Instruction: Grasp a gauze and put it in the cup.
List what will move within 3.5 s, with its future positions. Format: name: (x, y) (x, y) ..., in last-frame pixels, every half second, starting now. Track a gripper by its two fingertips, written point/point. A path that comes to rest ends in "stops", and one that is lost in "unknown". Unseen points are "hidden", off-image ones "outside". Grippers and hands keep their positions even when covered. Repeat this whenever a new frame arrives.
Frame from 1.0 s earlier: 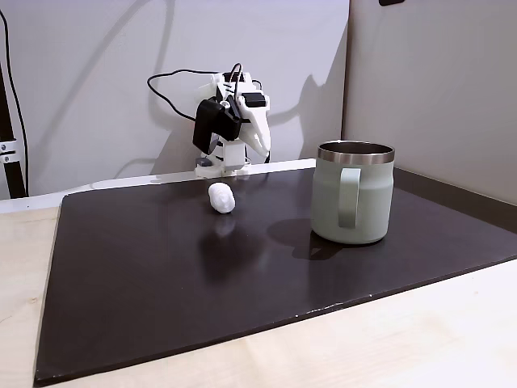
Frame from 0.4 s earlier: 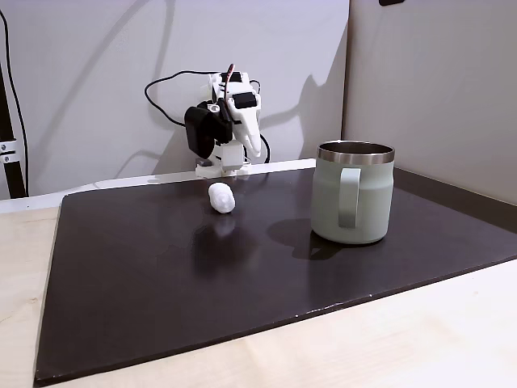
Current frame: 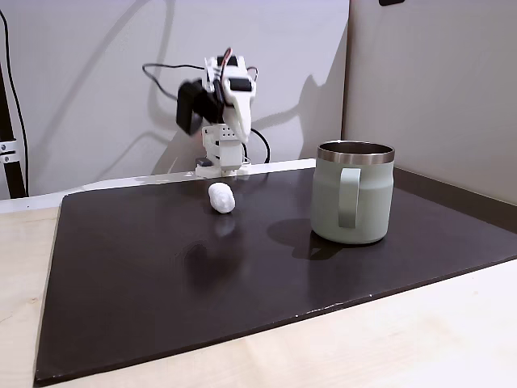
white gauze roll: (221, 198) (221, 198) (221, 198) (221, 198) (219, 198) (218, 166) (269, 128) (308, 106)
white robot gripper: (243, 143)/(246, 141) (211, 129)/(230, 120) (203, 149)/(233, 143) (201, 178)/(241, 175) (207, 196)/(233, 197) (208, 171)/(232, 173) (262, 138)/(285, 137) (302, 118)/(326, 116)

